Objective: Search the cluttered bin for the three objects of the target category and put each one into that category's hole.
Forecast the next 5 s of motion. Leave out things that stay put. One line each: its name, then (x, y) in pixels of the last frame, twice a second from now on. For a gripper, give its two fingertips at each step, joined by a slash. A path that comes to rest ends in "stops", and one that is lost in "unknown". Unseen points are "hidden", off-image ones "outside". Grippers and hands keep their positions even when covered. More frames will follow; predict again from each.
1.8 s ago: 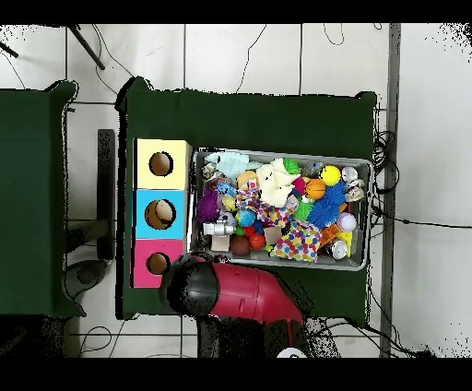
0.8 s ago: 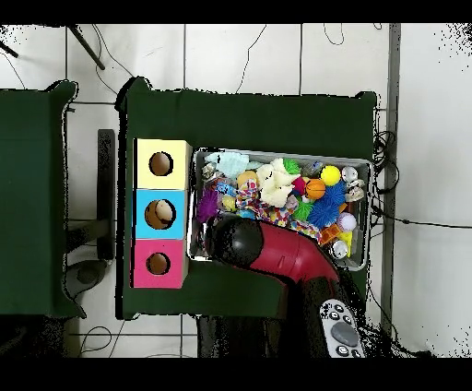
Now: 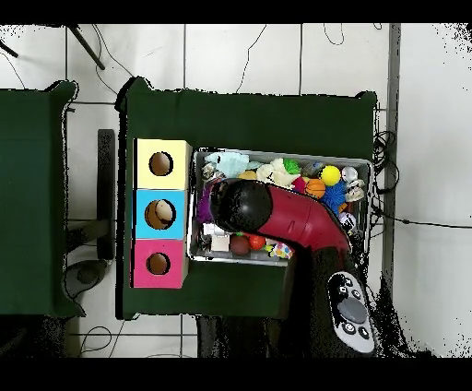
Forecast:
cream cloth: (275, 182) (275, 182) (275, 182) (275, 182) (275, 182) (275, 182) (274, 182) (274, 184) (272, 188) (268, 193) (266, 196)
green spiky ball: (289, 167) (289, 167) hidden hidden (289, 167) (289, 167) hidden hidden (285, 173) (281, 179) (277, 185)
robot gripper: (232, 193)/(232, 214) (240, 177)/(240, 198) (265, 167)/(265, 187) (292, 168)/(291, 189) (312, 170)/(310, 191) (304, 169)/(302, 189) (299, 167)/(298, 188) (298, 170)/(297, 190) (294, 178)/(293, 199) (280, 192)/(278, 212) (273, 198)/(271, 218)

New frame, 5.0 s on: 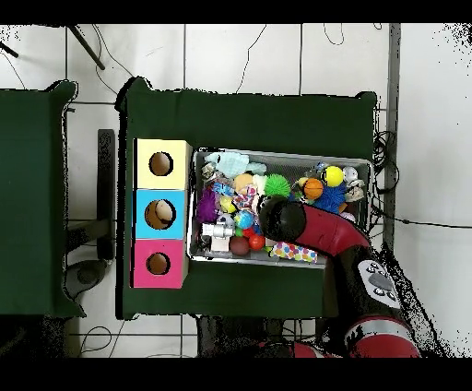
green spiky ball: (277, 185) (279, 182) (282, 173) hidden hidden (282, 171) stops
robot gripper: (273, 198)/(271, 218) (274, 195)/(272, 216) (278, 190)/(276, 211) (285, 176)/(283, 197) (292, 167)/(290, 187) (298, 166)/(296, 187) (300, 170)/(298, 190) (307, 169)/(305, 189) (313, 167)/(311, 188) (317, 172)/(315, 192) (317, 179)/(315, 199)

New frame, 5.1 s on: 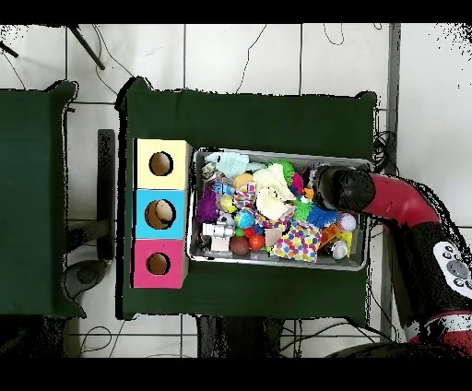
small orange basketball: (313, 192) hidden hidden (299, 221) (299, 221) (299, 221) (299, 221) (299, 221) (299, 221) (301, 219) (302, 218)
green spiky toy with eyes: (302, 209) (301, 211) (302, 208) (303, 204) (303, 204) (303, 204) hidden hidden (305, 204) (308, 202) (310, 201)
robot gripper: (316, 180)/(314, 201) (311, 185)/(309, 206) (310, 201)/(308, 222) (310, 217)/(308, 238) (307, 221)/(305, 241) (308, 208)/(306, 229) (307, 197)/(305, 217) (302, 197)/(302, 217) (304, 199)/(309, 218) (315, 195)/(323, 212) (320, 185)/(328, 202)

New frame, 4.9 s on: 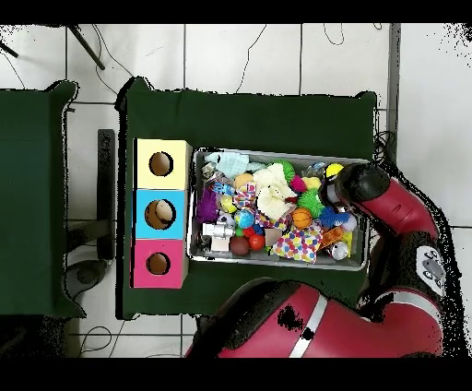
robot gripper: (322, 187)/(330, 204) (311, 177)/(320, 195) (306, 168)/(315, 186) (298, 164)/(307, 182) (296, 166)/(305, 183) (296, 170)/(305, 188) (296, 175)/(305, 193) stops

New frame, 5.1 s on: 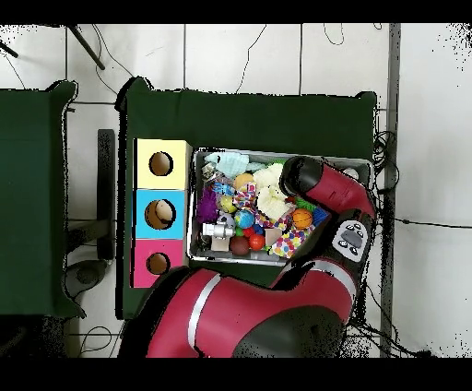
robot gripper: (293, 176)/(302, 193) (295, 175)/(304, 193) (297, 175)/(304, 190) (299, 177)/(304, 188) (299, 176)/(304, 187) (299, 168)/(304, 179) (299, 159)/(304, 170) (288, 165)/(293, 176) (261, 189)/(266, 200) (232, 212)/(237, 223) (209, 233)/(214, 244)

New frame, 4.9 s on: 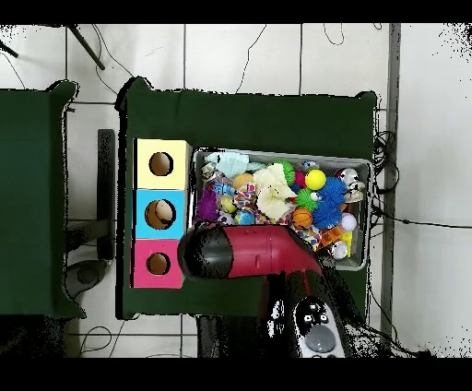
pale yellow toy: hidden (195, 251) (180, 263) (171, 269) (170, 271) (170, 271) (170, 269) (169, 267) hidden hidden hidden
robot gripper: (214, 229)/(219, 240) (189, 248)/(194, 259) (173, 260)/(178, 270) (165, 266)/(170, 276) (163, 267)/(169, 277) (163, 266)/(169, 277) (163, 265)/(169, 275) (163, 263)/(168, 274) (161, 261)/(167, 272) (160, 259)/(166, 270) (158, 258)/(164, 268)

